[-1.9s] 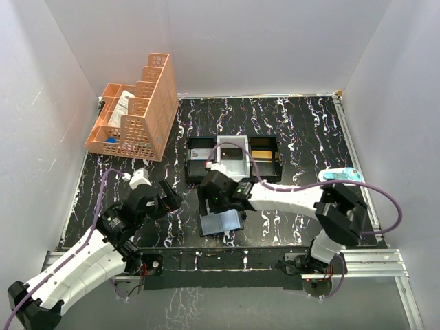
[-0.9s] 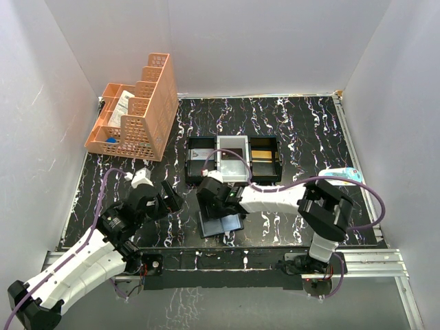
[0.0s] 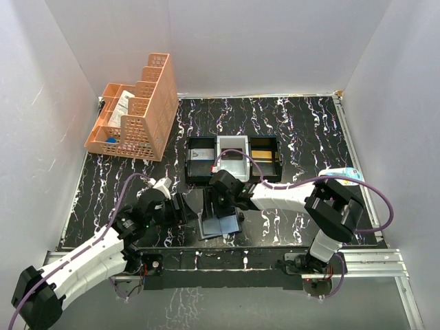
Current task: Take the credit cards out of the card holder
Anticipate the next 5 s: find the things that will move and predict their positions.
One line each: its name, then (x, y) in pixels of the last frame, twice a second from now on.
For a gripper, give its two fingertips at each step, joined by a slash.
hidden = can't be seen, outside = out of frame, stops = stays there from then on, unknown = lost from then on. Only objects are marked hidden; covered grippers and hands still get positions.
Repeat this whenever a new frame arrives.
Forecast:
robot's left gripper: (185, 219)/(197, 216) (195, 222)/(201, 220) (198, 223)/(203, 222) (199, 222)/(201, 221) (198, 222)/(200, 222) (184, 217)/(188, 216) stops

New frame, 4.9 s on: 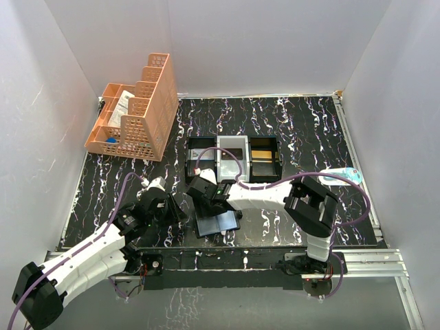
robot's left gripper: (182, 217)/(185, 216) (182, 217)/(186, 216) (198, 217)/(206, 214) (204, 218)/(214, 215) (209, 218)/(217, 215) (216, 218)/(223, 216) (229, 220)/(238, 220) (183, 210)/(199, 206) (164, 217)/(183, 210) (163, 217)/(183, 210) (168, 218)/(188, 211)
robot's right gripper: (202, 215)/(213, 212) (206, 213)/(207, 213) (209, 214)/(212, 214) (210, 214)/(214, 214) (210, 212)/(216, 213) (223, 202)/(229, 203) (234, 196)/(241, 197) (215, 207)/(226, 206) (202, 216)/(217, 211) stops

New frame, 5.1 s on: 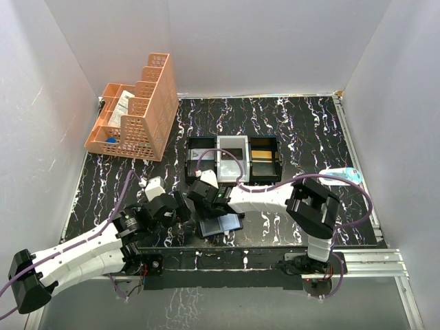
robot's left gripper: (169, 218)/(189, 211) (173, 216)/(193, 211) (176, 218)/(195, 213) (170, 220)/(189, 213) (182, 218)/(199, 213) (199, 214)/(208, 211) (195, 217)/(204, 214) (202, 226)/(210, 224) (205, 224)/(211, 222) (210, 223)/(214, 222) (217, 217)/(223, 216)
robot's right gripper: (204, 216)/(216, 212) (207, 214)/(216, 212) (203, 214)/(216, 212) (202, 214)/(213, 210) (202, 213)/(213, 211) (206, 213)/(216, 211) (205, 212)/(215, 211) (205, 212)/(215, 211) (205, 212)/(215, 211) (204, 213)/(214, 212) (207, 197)/(225, 196)

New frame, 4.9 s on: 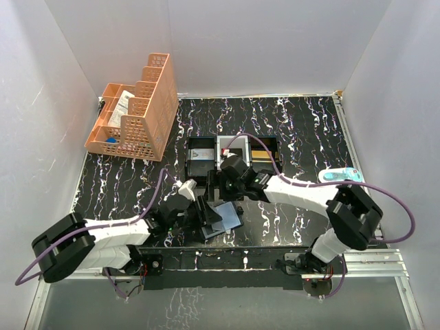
black credit card: (212, 223) (211, 223) (211, 223) (212, 223) (212, 223) (212, 223) (212, 222) (213, 222) (216, 219) (220, 216) (221, 216)
robot's left gripper: (215, 219)/(220, 217) (231, 210)/(238, 209) (214, 211)/(221, 209) (207, 217)/(213, 216) (207, 221)/(210, 220) (207, 221)/(209, 220) (203, 224)/(206, 224) (204, 225)/(206, 224) (204, 225)/(206, 225) (205, 225)/(206, 225) (207, 215)/(214, 215)
robot's right gripper: (204, 200)/(222, 199) (230, 194)/(243, 196) (225, 204)/(228, 205) (220, 215)/(223, 215) (218, 222)/(220, 222) (217, 222)/(220, 222) (216, 222)/(219, 222) (219, 223)/(219, 223) (222, 217)/(222, 217) (227, 215)/(227, 215) (229, 216)/(229, 216)

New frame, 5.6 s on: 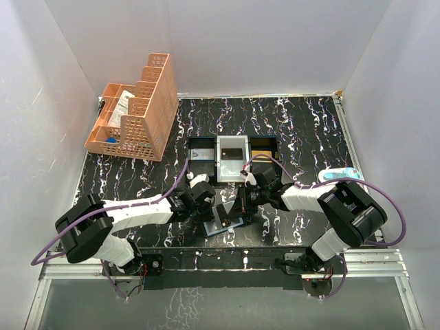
black credit card: (223, 216) (223, 216) (225, 216) (225, 215) (226, 209) (231, 192) hidden hidden hidden hidden hidden
robot's left gripper: (214, 218)/(214, 218) (214, 218)/(214, 218) (214, 218)/(214, 218) (214, 218)/(214, 218) (212, 219)/(213, 219) (196, 210)/(214, 210) (158, 181)/(182, 175) (145, 186)/(169, 182) (141, 186)/(165, 181) stops
robot's right gripper: (228, 216)/(228, 216) (225, 217)/(226, 217) (221, 217)/(222, 217) (221, 216)/(221, 216) (226, 211)/(226, 211) (232, 191)/(232, 191) (247, 164)/(247, 164) (238, 154)/(238, 154) (234, 150)/(234, 150) stops

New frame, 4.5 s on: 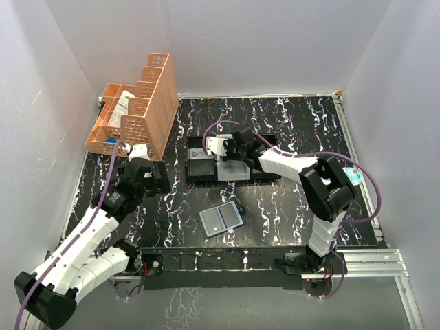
robot's left gripper: (141, 185)/(166, 182) (141, 185)/(165, 182) (141, 185)/(166, 182) (142, 186)/(166, 183) (143, 186)/(167, 183) (143, 186)/(167, 183) (154, 187)/(177, 183) (194, 199)/(212, 194) (204, 204)/(220, 200) (214, 210)/(223, 208) (217, 214)/(222, 212)
robot's right gripper: (233, 148)/(233, 148) (232, 150)/(232, 150) (231, 153)/(231, 147) (230, 155)/(231, 143) (226, 151)/(229, 137) (231, 141)/(252, 128) (232, 185)/(246, 183) (232, 213)/(238, 213) (234, 216)/(238, 215) stops

